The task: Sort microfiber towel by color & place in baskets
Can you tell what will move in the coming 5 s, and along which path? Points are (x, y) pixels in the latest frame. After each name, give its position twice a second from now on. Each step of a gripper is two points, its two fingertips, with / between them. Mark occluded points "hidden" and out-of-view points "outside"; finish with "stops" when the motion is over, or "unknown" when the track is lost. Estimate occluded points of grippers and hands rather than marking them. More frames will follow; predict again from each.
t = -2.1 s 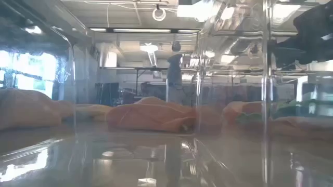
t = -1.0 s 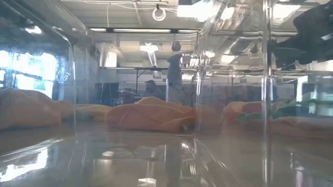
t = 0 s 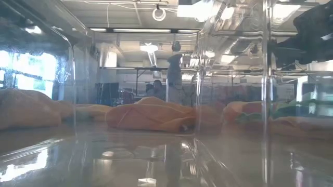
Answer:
right gripper: (264, 54)/(272, 63) (264, 54)/(272, 63) (264, 54)/(272, 63) (264, 54)/(272, 63) (265, 56)/(274, 66) (267, 49)/(283, 53) (260, 43)/(278, 40) (257, 56)/(277, 54) (262, 73)/(282, 73) (268, 88)/(285, 88) (275, 102)/(287, 102)

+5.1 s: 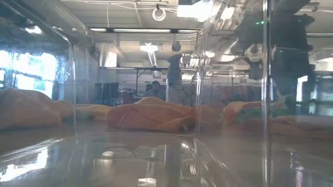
green microfiber towel: (284, 111) (273, 83) (251, 30) hidden hidden hidden hidden hidden hidden hidden hidden
right gripper: (276, 105)/(287, 105) (272, 51)/(279, 50) outside outside outside outside outside outside outside outside outside

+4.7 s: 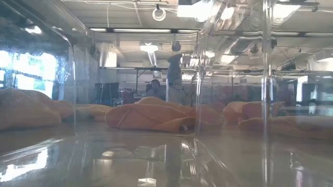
yellow-orange microfiber towel: (30, 109) (30, 109) (30, 109) (30, 109) (30, 109) (30, 109) (30, 109) (30, 109) (30, 110) (37, 85) (48, 66)
left gripper: (70, 58)/(62, 56) (70, 58)/(62, 56) (65, 63)/(56, 64) (57, 46)/(58, 49) (51, 36)/(64, 39) (50, 38)/(68, 44) (46, 42)/(70, 52) (36, 64)/(54, 72) (22, 98)/(28, 99) (18, 50)/(25, 51) (14, 16)/(22, 17)
right gripper: outside outside outside (254, 13)/(266, 15) (251, 18)/(268, 24) (246, 25)/(271, 39) (245, 29)/(274, 44) (245, 29)/(276, 42) (246, 29)/(277, 42) (248, 31)/(277, 42) (249, 32)/(278, 43)

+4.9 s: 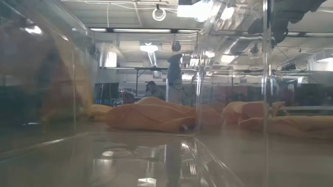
yellow-orange microfiber towel: (46, 66) (55, 63) (87, 32) (113, 8) hidden hidden (131, 81) (122, 99) (107, 96) stops
right gripper: (249, 32)/(278, 43) (249, 32)/(278, 43) (250, 32)/(278, 43) (252, 32)/(279, 43) (258, 33)/(280, 45) (259, 34)/(280, 45) stops

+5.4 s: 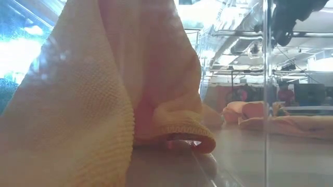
orange microfiber towel: (251, 112) (251, 112) (251, 112) (251, 112) (251, 112) (251, 108) (250, 90) (248, 77) (220, 66) (203, 55) hidden
right gripper: (258, 32)/(283, 46) (253, 21)/(273, 34) (242, 42)/(254, 45) (230, 68)/(238, 64) (231, 92)/(242, 90) (238, 100)/(248, 98) (244, 57)/(252, 57) (245, 28)/(251, 29) outside outside outside

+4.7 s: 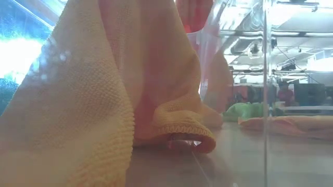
orange microfiber towel: (203, 52) hidden hidden hidden (88, 4) (88, 7) (88, 9) stops

